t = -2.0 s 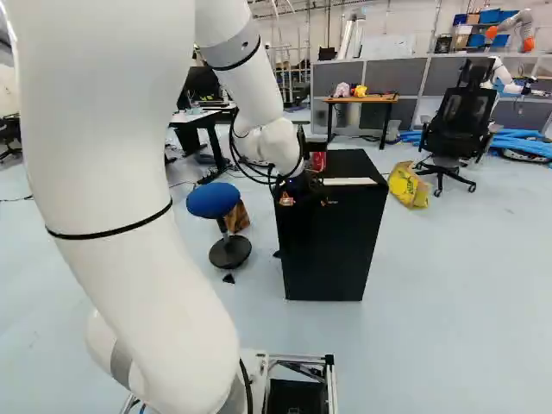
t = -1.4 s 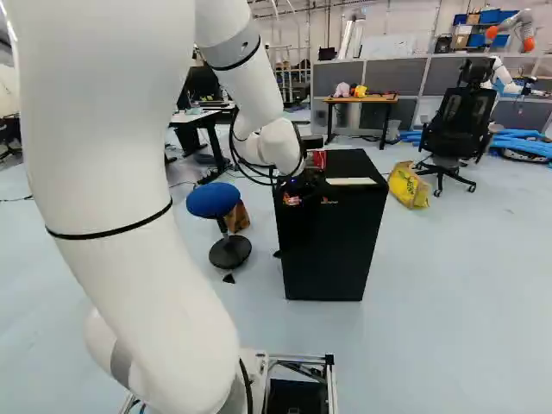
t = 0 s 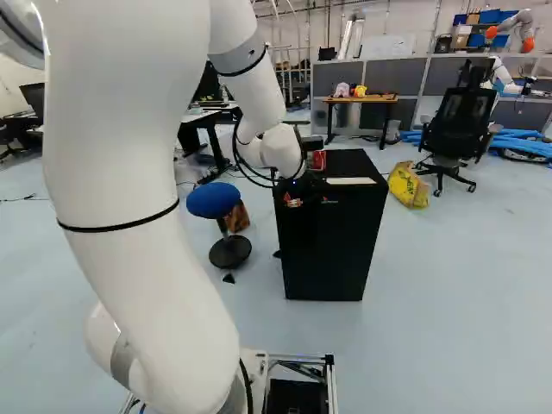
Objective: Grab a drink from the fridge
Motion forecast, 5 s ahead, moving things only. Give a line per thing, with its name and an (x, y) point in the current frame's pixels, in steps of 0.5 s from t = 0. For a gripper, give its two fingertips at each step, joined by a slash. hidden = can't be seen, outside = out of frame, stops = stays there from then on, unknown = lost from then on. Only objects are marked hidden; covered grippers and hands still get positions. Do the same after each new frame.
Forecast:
robot gripper: (299, 182)/(328, 182) (298, 183)/(327, 183) (297, 183)/(326, 184) (296, 182)/(325, 184) (296, 174)/(328, 177) (295, 165)/(324, 167) (295, 159)/(324, 160) (296, 156)/(324, 157) (297, 155)/(326, 156) (299, 156)/(328, 158) (301, 159)/(332, 161)

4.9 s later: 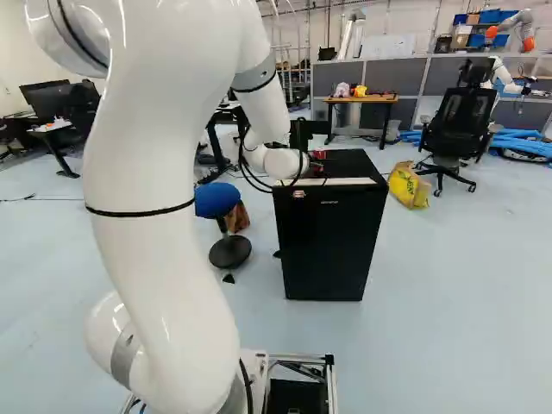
red soda can: (318, 161) (318, 161) (318, 161) (319, 161) (320, 160) (320, 155) (321, 150) (320, 148) (314, 149) (300, 153) (283, 160)
robot gripper: (301, 159)/(331, 160) (303, 161)/(333, 163) (306, 163)/(334, 164) (310, 164)/(331, 164) (312, 163)/(329, 163) (313, 159)/(329, 160) (313, 154)/(329, 155) (312, 153)/(328, 154) (306, 154)/(322, 154) (292, 157)/(308, 158) (275, 164)/(292, 165)

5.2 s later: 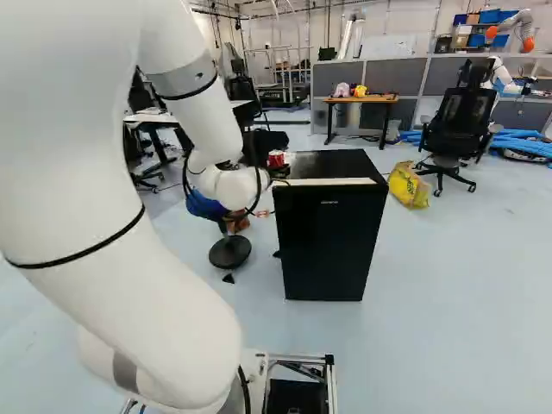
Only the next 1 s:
red soda can: (276, 163) (262, 176) (253, 187)
robot gripper: (268, 167)/(285, 168) (254, 180)/(272, 181) (245, 192)/(264, 193)

